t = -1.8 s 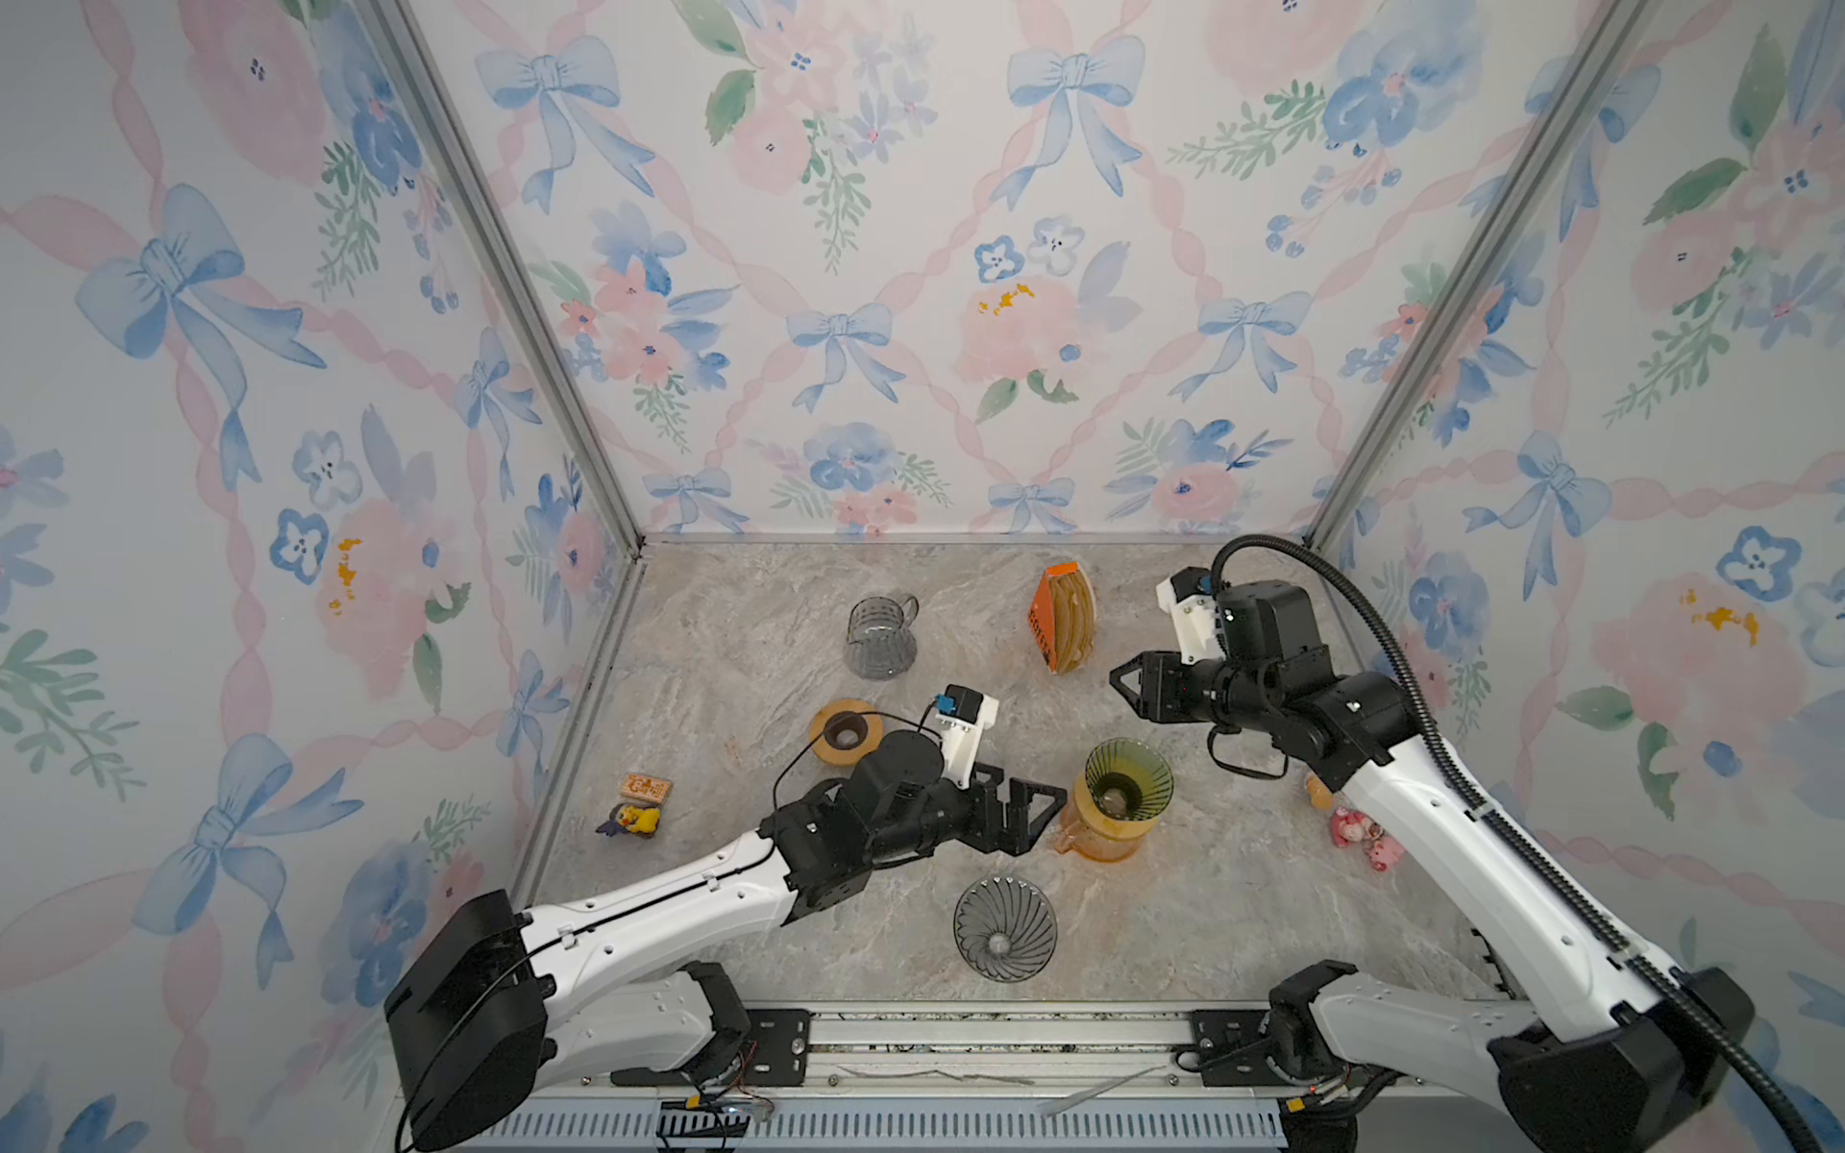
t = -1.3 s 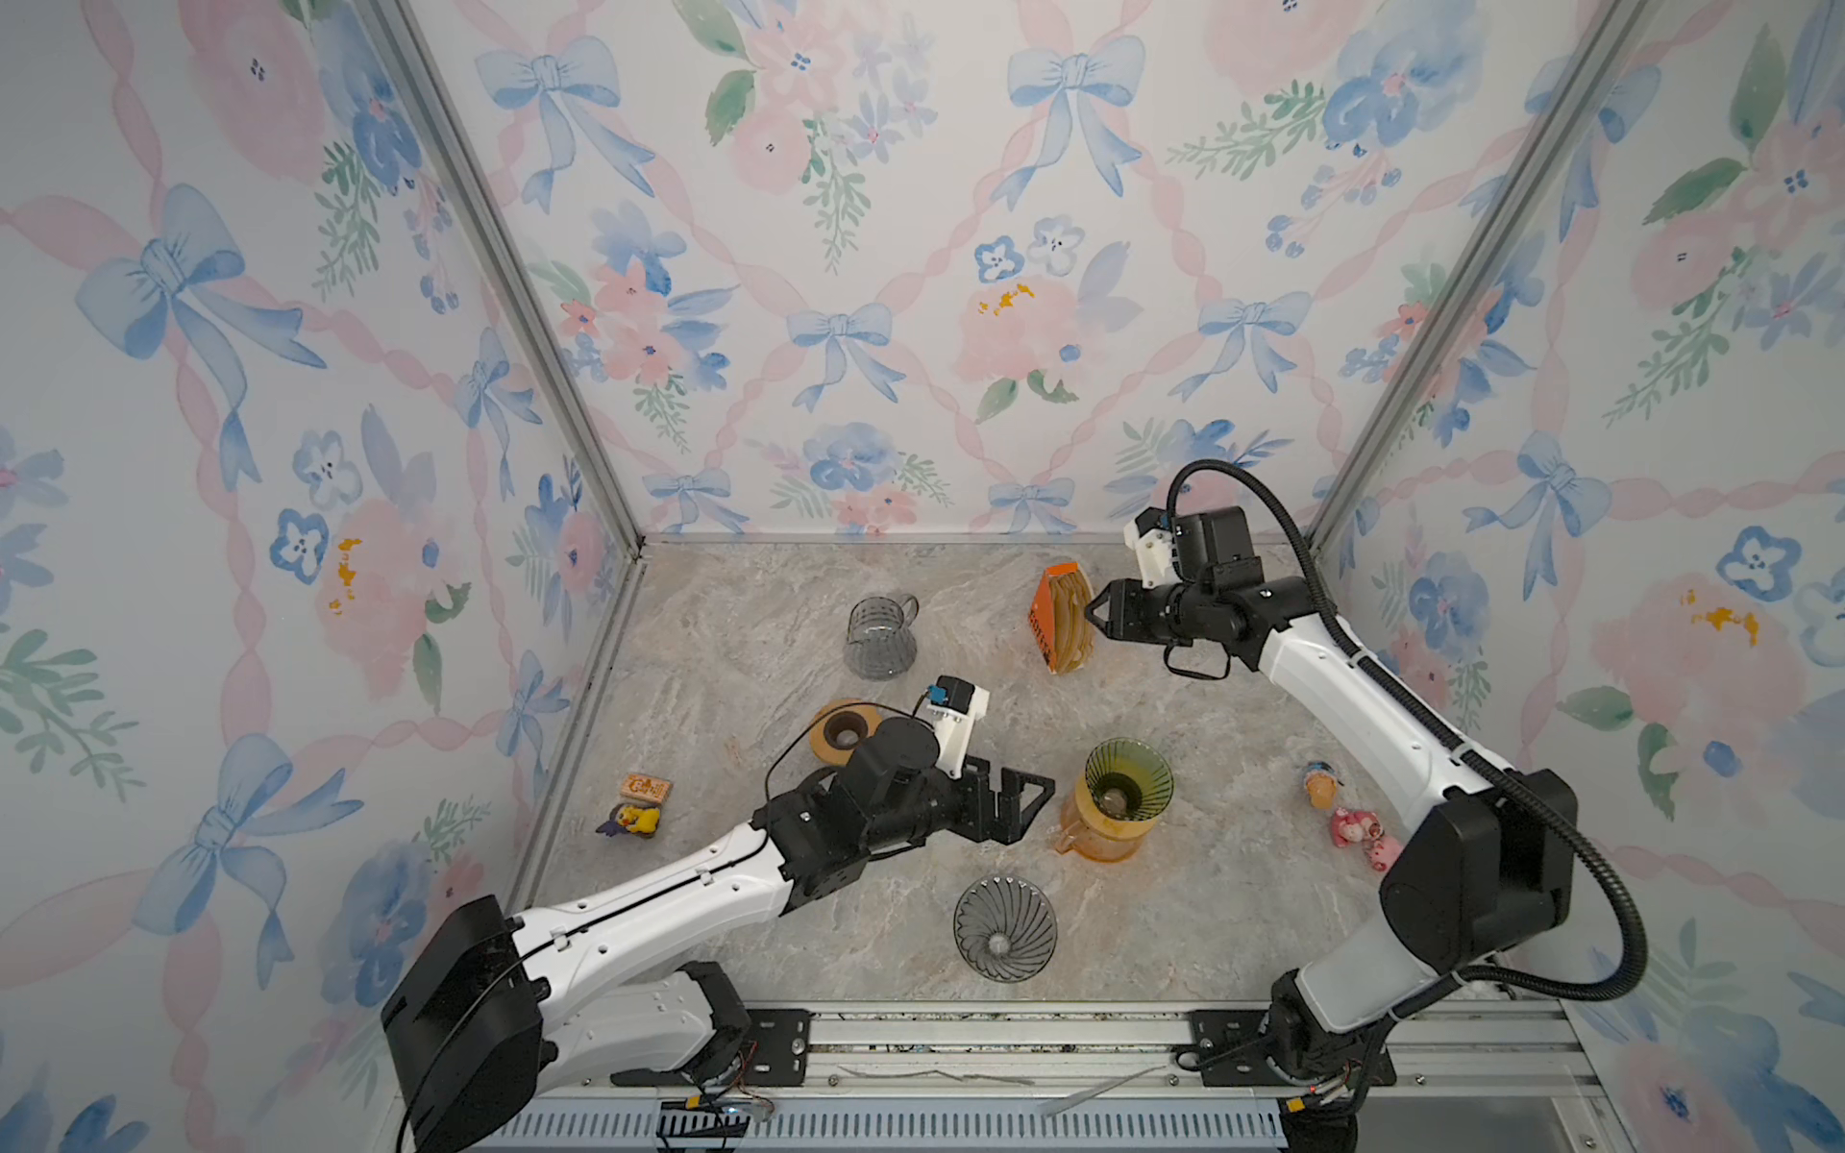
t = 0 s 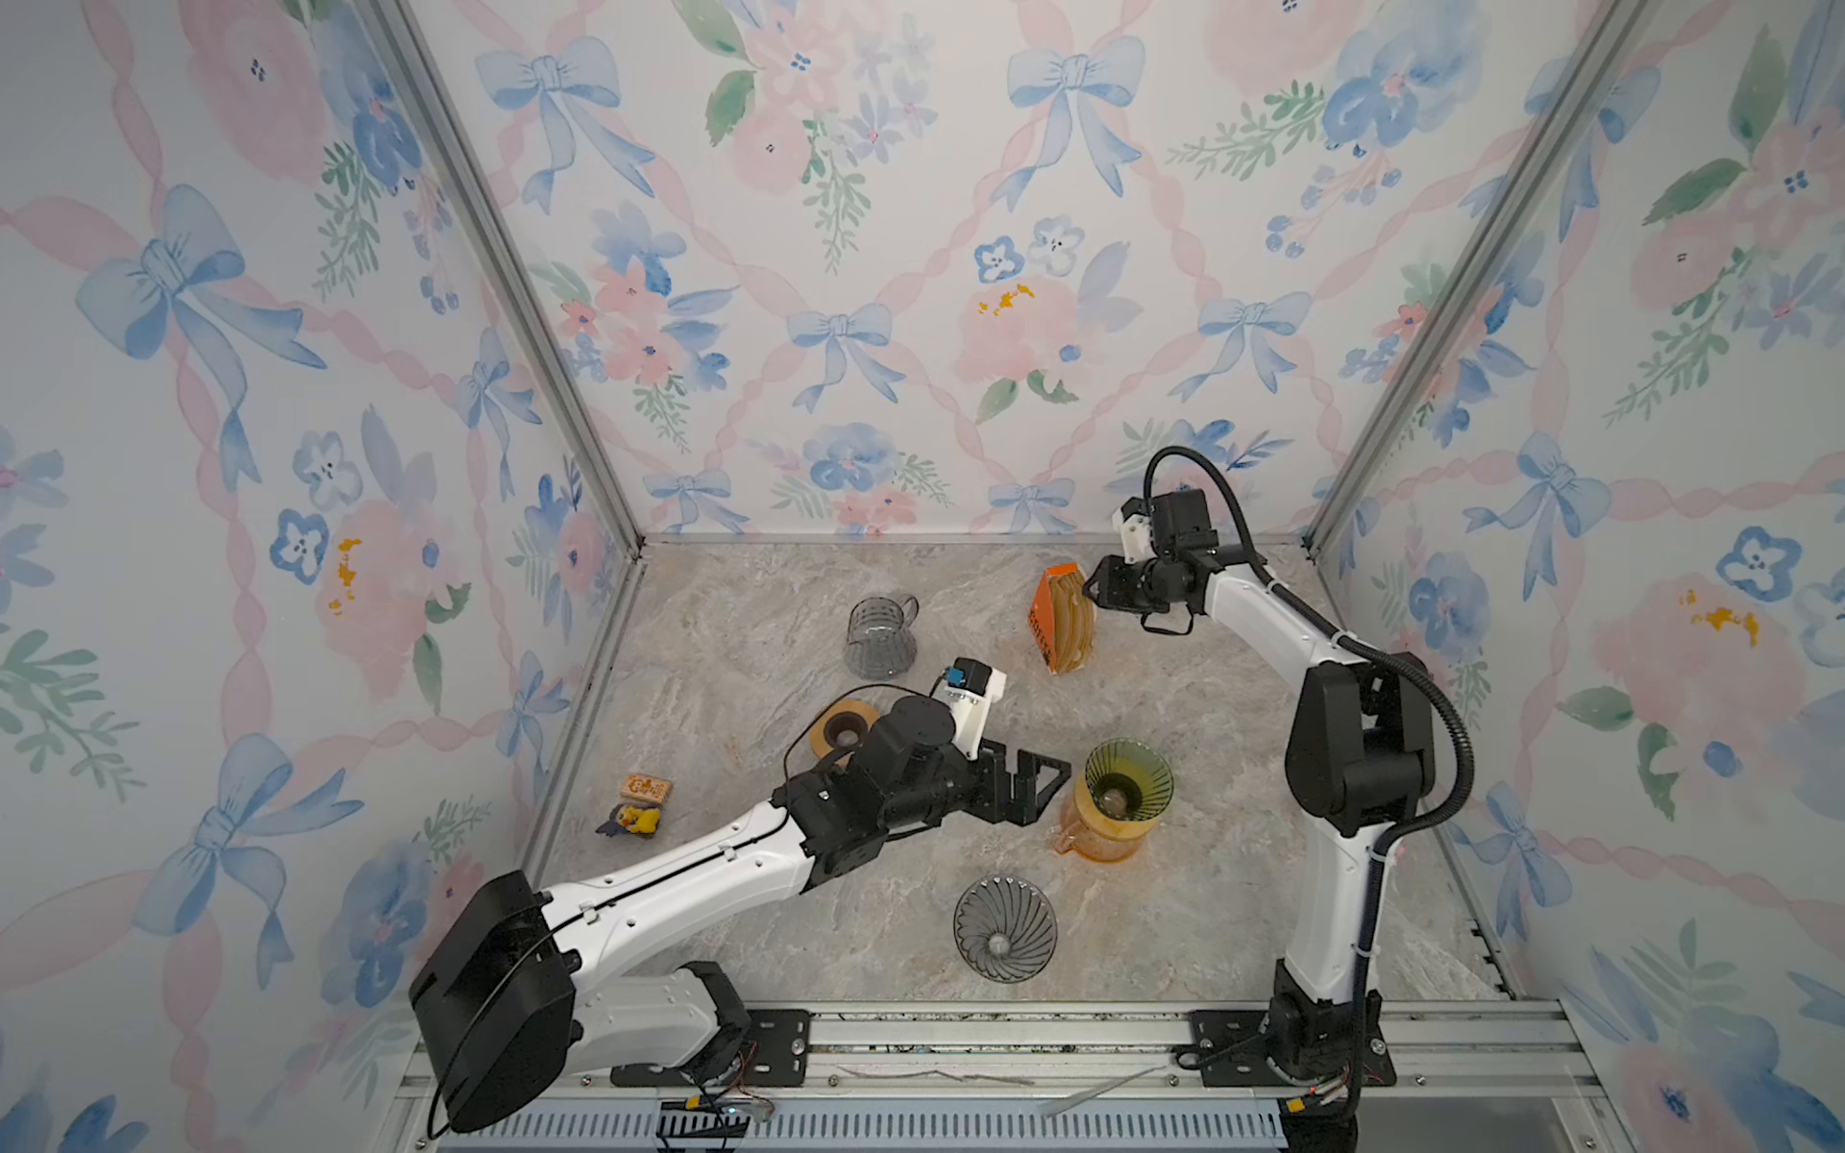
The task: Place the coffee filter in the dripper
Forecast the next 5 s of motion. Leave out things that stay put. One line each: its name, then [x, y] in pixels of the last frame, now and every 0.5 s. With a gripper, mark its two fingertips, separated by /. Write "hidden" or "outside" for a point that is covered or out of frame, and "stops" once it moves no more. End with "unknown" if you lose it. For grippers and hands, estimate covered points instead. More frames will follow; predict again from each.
brown paper coffee filter: [1072, 620] [1072, 622] [1075, 630] [1082, 648] [1087, 663] stops
orange pack of coffee filters: [1064, 614] [1064, 616] [1067, 624] [1075, 641] [1081, 655] stops
robot's right gripper: [1085, 587]/[1104, 591] [1082, 586]/[1096, 589] [1084, 595]/[1090, 596] [1098, 615]/[1101, 615] [1107, 638]/[1113, 638] [1105, 632]/[1119, 631] [1092, 623]/[1104, 621] [1085, 626]/[1094, 624] stops

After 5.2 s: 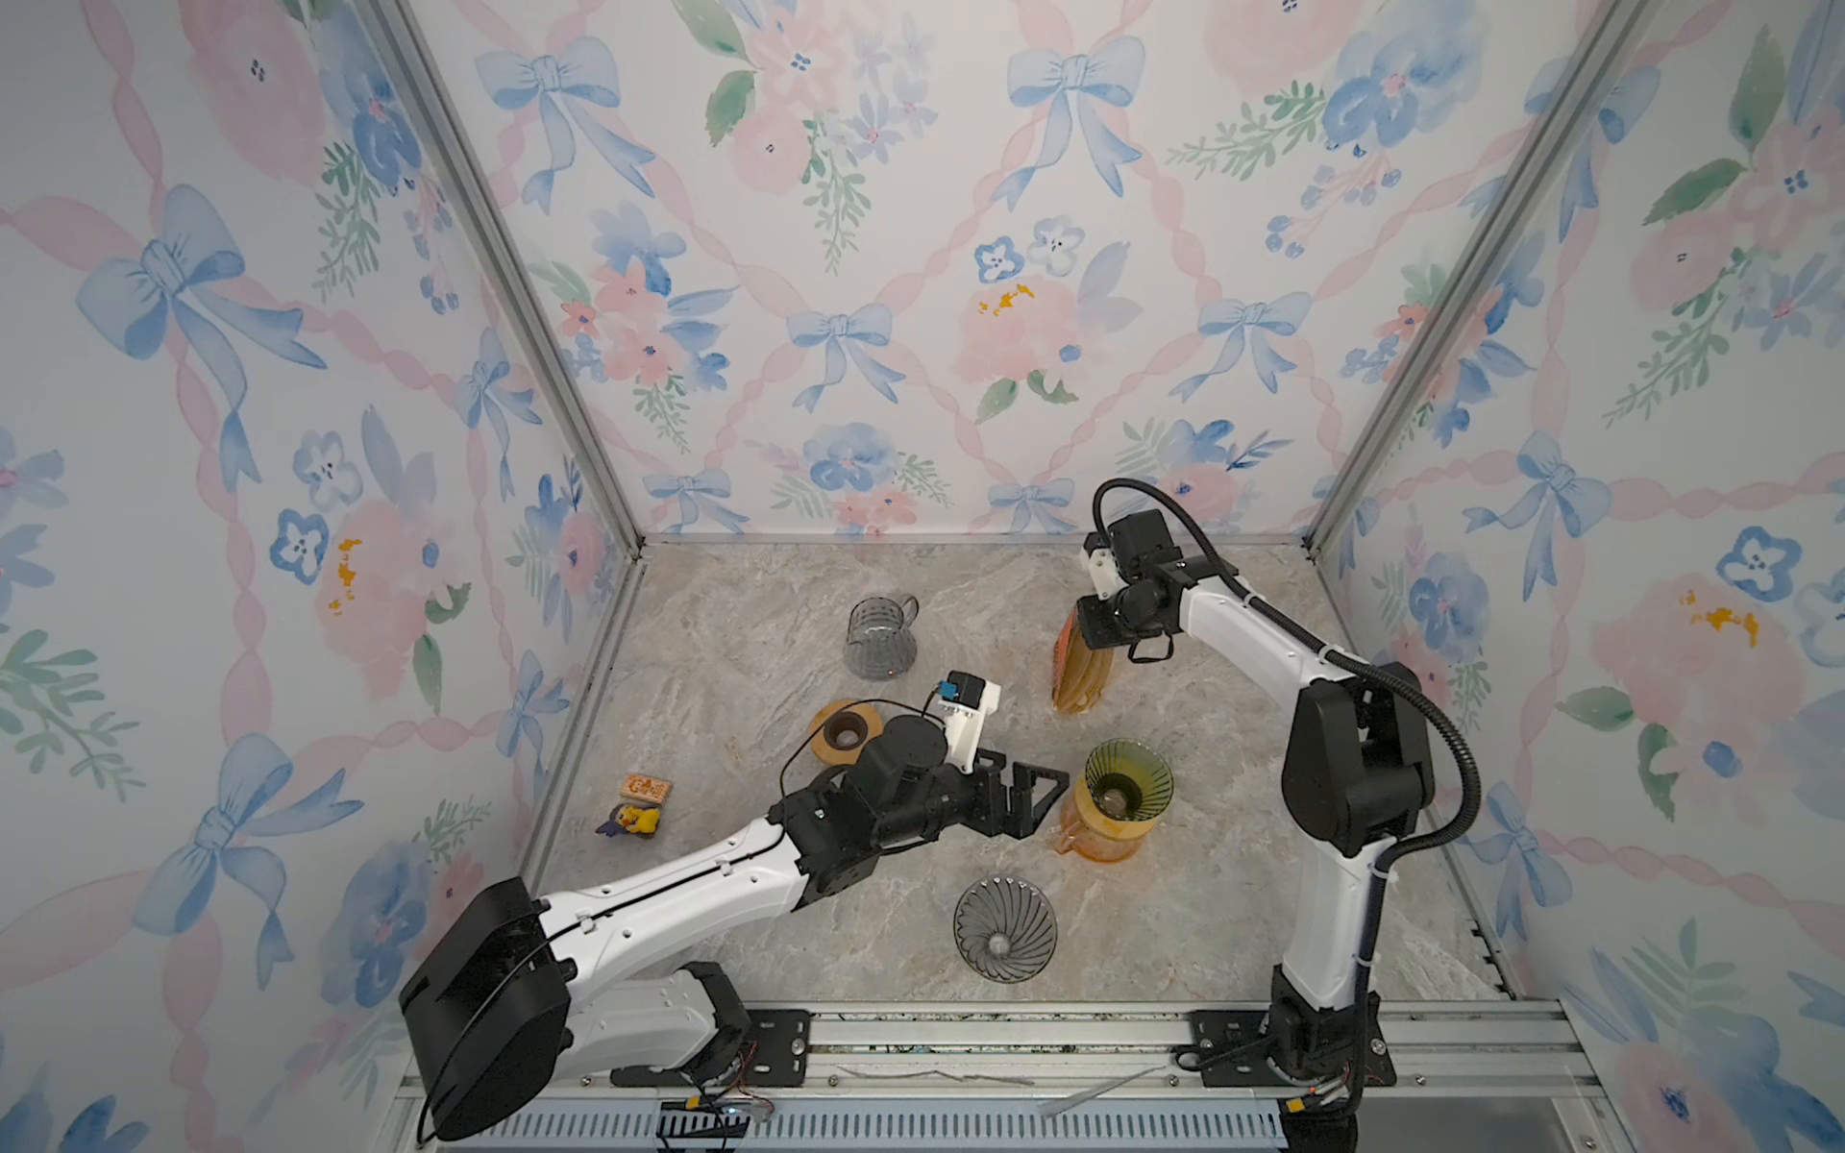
brown paper coffee filter: [1087, 663] [1087, 663] [1087, 663] [1087, 663] [1087, 663] [1088, 656] [1094, 641] [1118, 620] [1168, 669] [1211, 761] [1177, 785]
robot's right gripper: [1081, 631]/[1091, 629] [1083, 615]/[1095, 613] [1079, 629]/[1089, 628] [1076, 633]/[1085, 631] [1079, 639]/[1082, 638] [1086, 628]/[1088, 628] [1103, 597]/[1105, 596] [1133, 582]/[1136, 582] [1189, 642]/[1193, 641] [1225, 727]/[1229, 726] [1187, 748]/[1190, 746]

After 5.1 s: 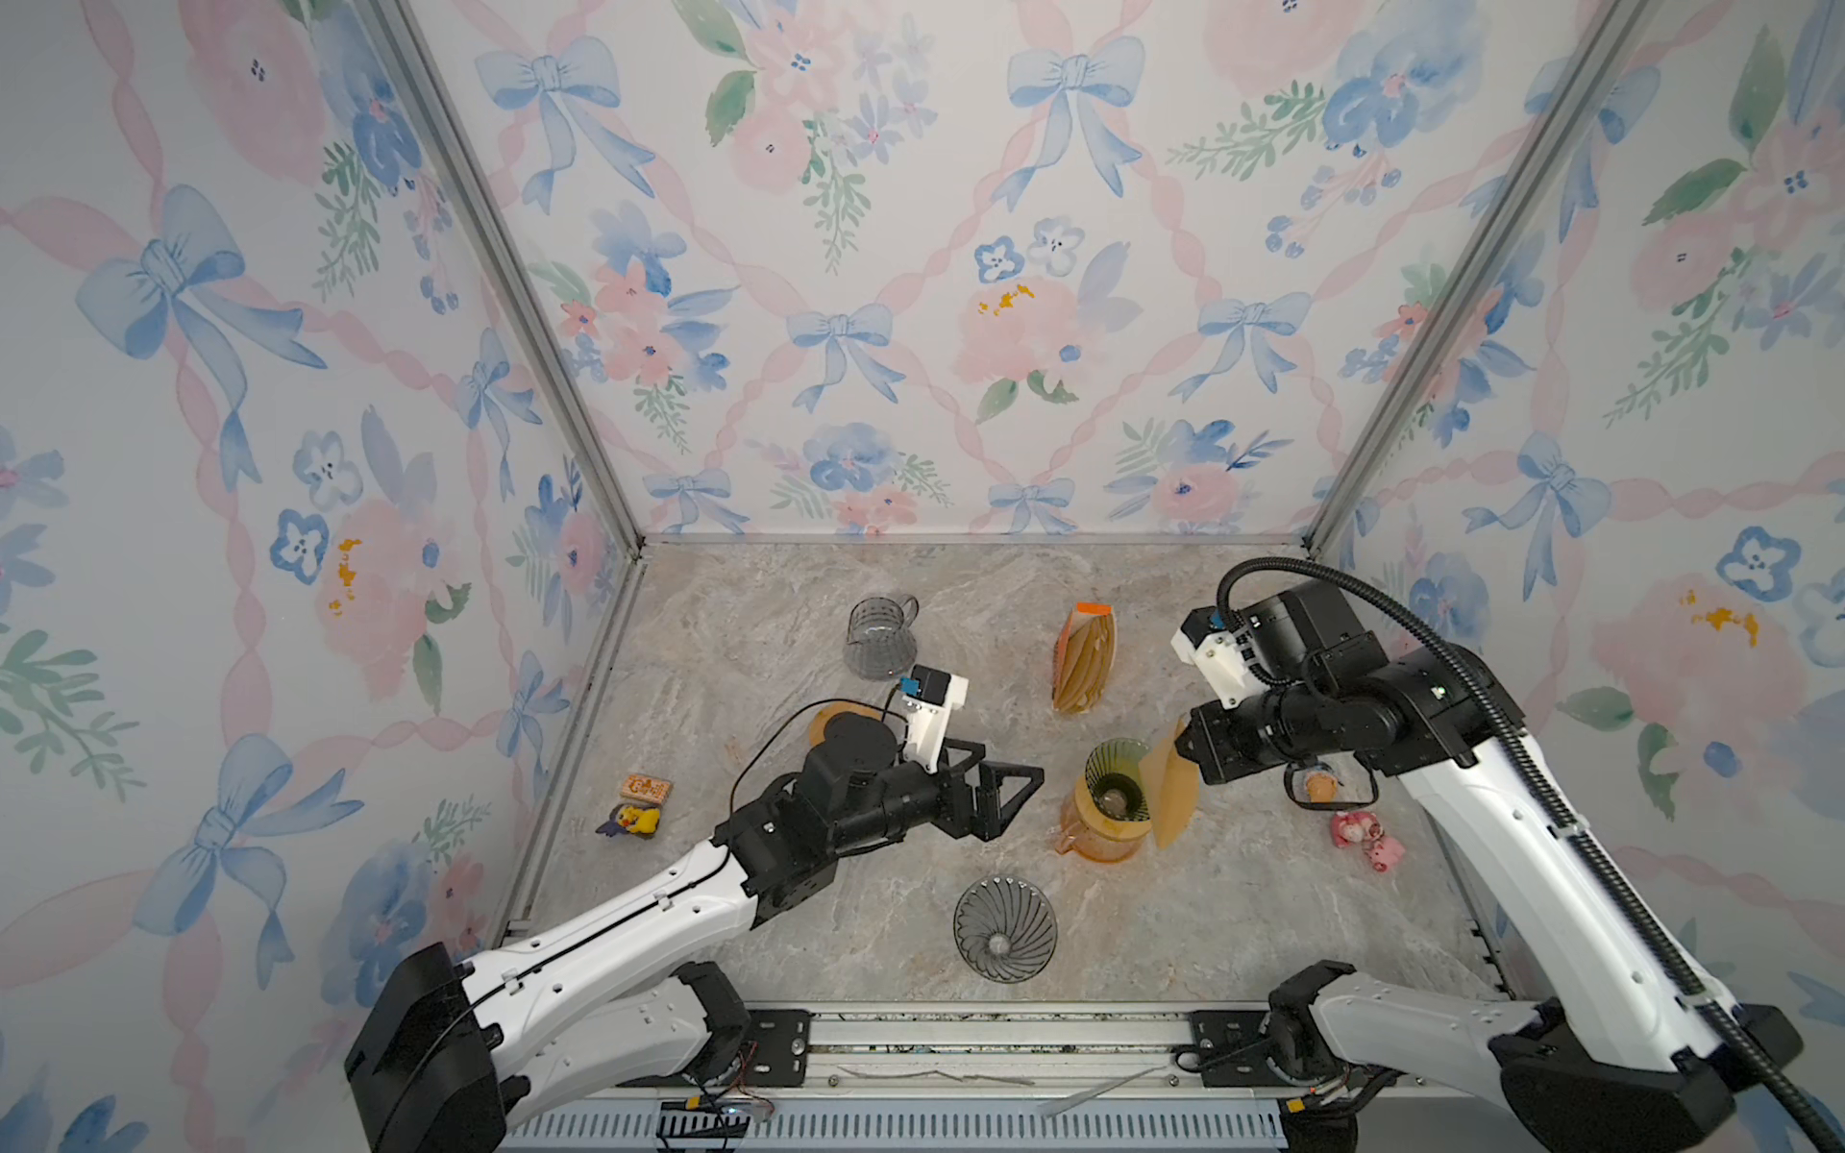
brown paper coffee filter: [1170, 790] [1138, 780] [1122, 767] stops
robot's left gripper: [986, 751]/[1041, 775] [996, 754]/[1053, 778] [1023, 737]/[1088, 765] [1028, 733]/[1100, 755] stops
robot's right gripper: [1178, 748]/[1182, 747] [1147, 745]/[1152, 744] [1141, 743]/[1171, 737] [1135, 738]/[1202, 731] [1127, 746]/[1200, 738] [1137, 769]/[1211, 762] [1137, 780]/[1211, 776] [1138, 789]/[1210, 789] [1140, 789]/[1212, 790] [1139, 789]/[1211, 791] [1144, 773]/[1214, 783]

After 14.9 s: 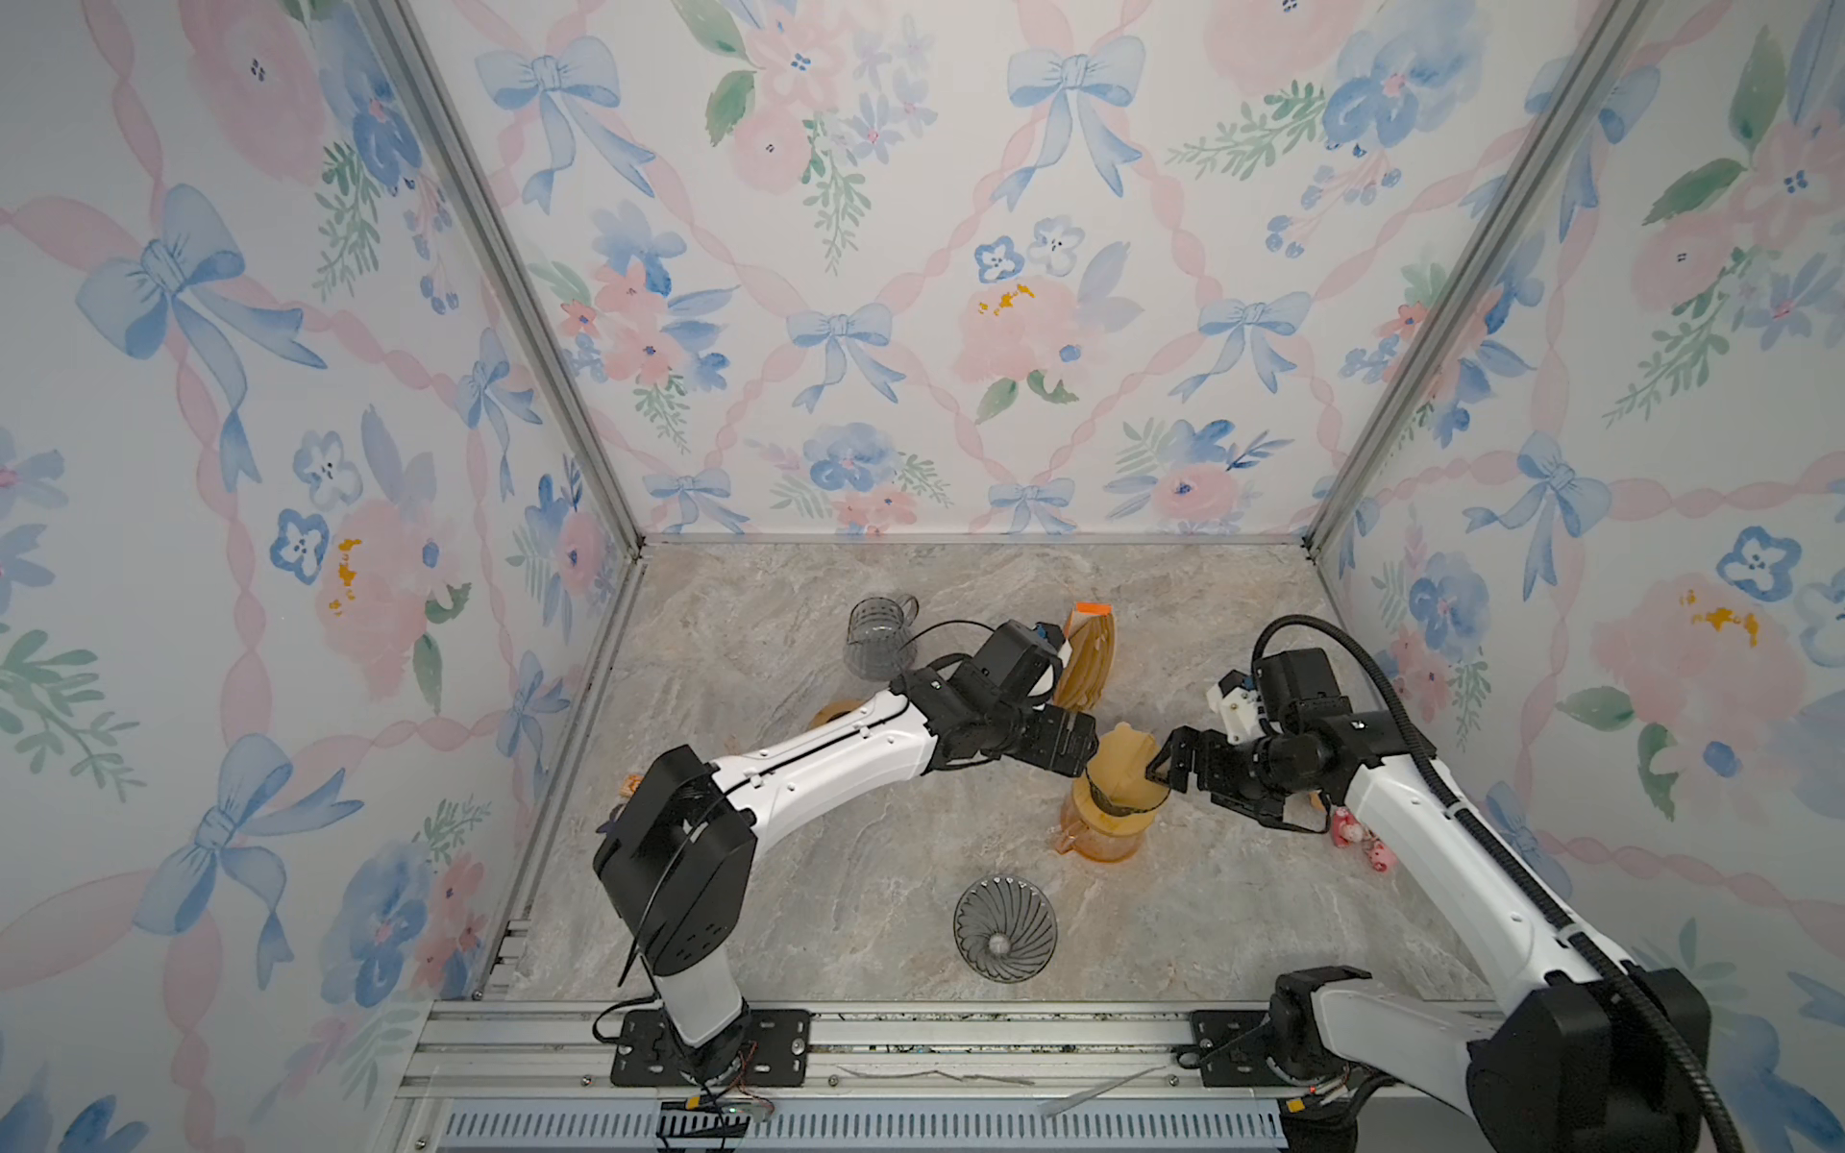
robot's left gripper: [1027, 726]/[1095, 747] [1027, 728]/[1095, 749] [1032, 729]/[1100, 750] [1034, 724]/[1102, 746] [1029, 719]/[1097, 740] [963, 744]/[1032, 764] [894, 700]/[961, 702] [849, 623]/[907, 620] [843, 616]/[879, 614] [847, 616]/[870, 614] [851, 623]/[863, 623]

